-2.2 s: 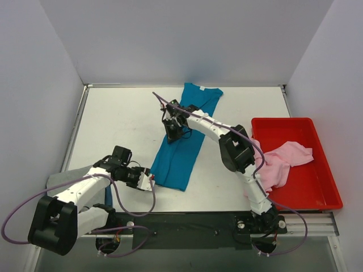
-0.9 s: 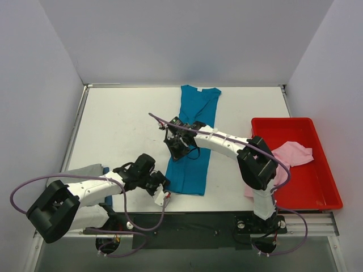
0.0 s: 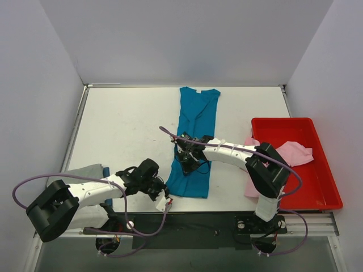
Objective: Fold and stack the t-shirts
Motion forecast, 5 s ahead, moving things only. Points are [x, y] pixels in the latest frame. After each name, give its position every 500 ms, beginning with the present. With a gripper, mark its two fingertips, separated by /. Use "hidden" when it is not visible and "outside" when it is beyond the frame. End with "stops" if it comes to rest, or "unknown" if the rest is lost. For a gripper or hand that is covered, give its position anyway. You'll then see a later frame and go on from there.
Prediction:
robot's left gripper: [169, 191]/[169, 191] [172, 194]/[172, 194] [173, 195]/[173, 195] [173, 196]/[173, 196] [173, 197]/[173, 197] stops
robot's right gripper: [184, 175]/[184, 175] [177, 183]/[177, 183] [191, 189]/[191, 189] [183, 185]/[183, 185] [181, 197]/[181, 197] [193, 201]/[193, 201] [204, 189]/[204, 189] [184, 147]/[184, 147] [187, 142]/[187, 142] [182, 142]/[182, 142] [186, 141]/[186, 141]

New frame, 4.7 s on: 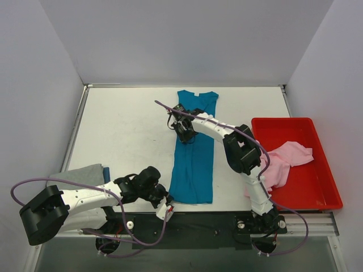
robot's left gripper: [173, 199]/[173, 199] [173, 199]/[173, 199] [173, 199]/[173, 199] [175, 199]/[175, 199] [180, 201]/[180, 201] stops
robot's right gripper: [183, 142]/[183, 142] [187, 141]/[187, 141] [192, 144]/[192, 144] [195, 142]/[195, 142] [198, 142]/[198, 142] [205, 142]/[205, 142] [196, 148]/[196, 148] [201, 151]/[201, 151] [203, 178]/[207, 168] [215, 207]/[213, 199] [214, 204]/[214, 204]

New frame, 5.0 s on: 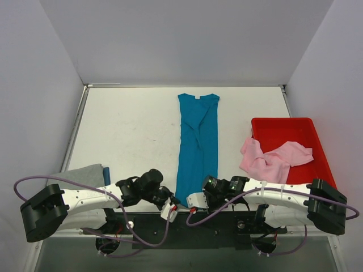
teal t-shirt: [199, 151] [199, 141] [199, 134] [200, 131] [200, 131] [200, 131] [199, 131] [200, 132] [202, 142] [194, 163] [196, 165]
robot's left gripper: [180, 202]/[179, 202] [185, 174]/[185, 174] [188, 139]/[188, 139] [187, 134]/[187, 134] [183, 121]/[187, 130] [186, 151]/[185, 159] [187, 163]/[186, 171] [185, 162]/[185, 162] [175, 165]/[175, 165] [169, 169]/[169, 169] [187, 138]/[187, 138]
robot's right gripper: [214, 204]/[214, 204] [216, 174]/[216, 174] [220, 147]/[220, 147] [217, 140]/[217, 140] [218, 135]/[221, 132] [215, 170]/[217, 163] [216, 169]/[216, 162] [217, 164]/[217, 164] [208, 180]/[208, 180] [205, 193]/[205, 193] [219, 160]/[219, 160]

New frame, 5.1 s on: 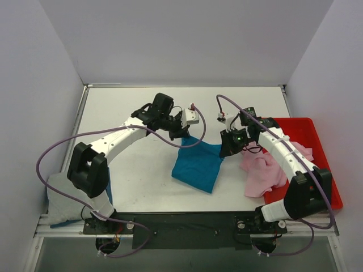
teal t-shirt: [198, 164] [199, 161] [200, 162] [199, 161] [198, 159] [197, 157] [196, 157] [197, 158] [198, 158] [201, 159] [169, 157]
robot's left gripper: [189, 135]/[189, 135] [191, 132]/[191, 132] [186, 122]/[190, 131] [190, 140]/[190, 141] [183, 151]/[183, 152] [185, 159]/[185, 160] [183, 170]/[184, 172] [176, 139]/[183, 141] [173, 153]/[186, 150] [185, 154]/[186, 154] [158, 146]/[158, 146]
robot's right gripper: [220, 156]/[220, 156] [221, 149]/[221, 149] [222, 140]/[225, 140] [219, 155]/[219, 155] [217, 151]/[217, 151] [207, 164]/[207, 164] [209, 179]/[209, 179] [210, 163]/[216, 163] [216, 170]/[223, 171] [221, 167]/[228, 169] [218, 164]/[231, 165]

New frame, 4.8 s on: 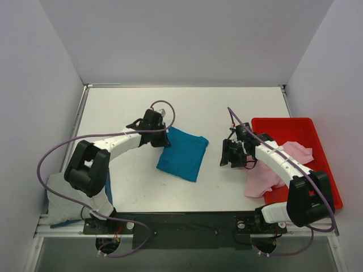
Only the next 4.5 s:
teal t-shirt: [183, 155] [144, 163] [113, 173] [92, 178] [88, 182] [83, 185] stops
robot's left gripper: [169, 145]/[170, 145] [134, 149]/[135, 149] [110, 157]/[110, 157] [83, 162]/[84, 162] [69, 174]/[69, 174] [58, 182]/[66, 187] [42, 154]/[60, 167] [101, 140]/[117, 151] [123, 139]/[139, 148] [124, 141]/[140, 147]
robot's right gripper: [221, 166]/[229, 167] [209, 165]/[226, 163] [204, 165]/[221, 161] [204, 164]/[221, 159] [207, 168]/[223, 161] [210, 168]/[226, 162] [210, 168]/[226, 161] [223, 152]/[241, 149] [240, 152]/[259, 153] [244, 156]/[264, 158]

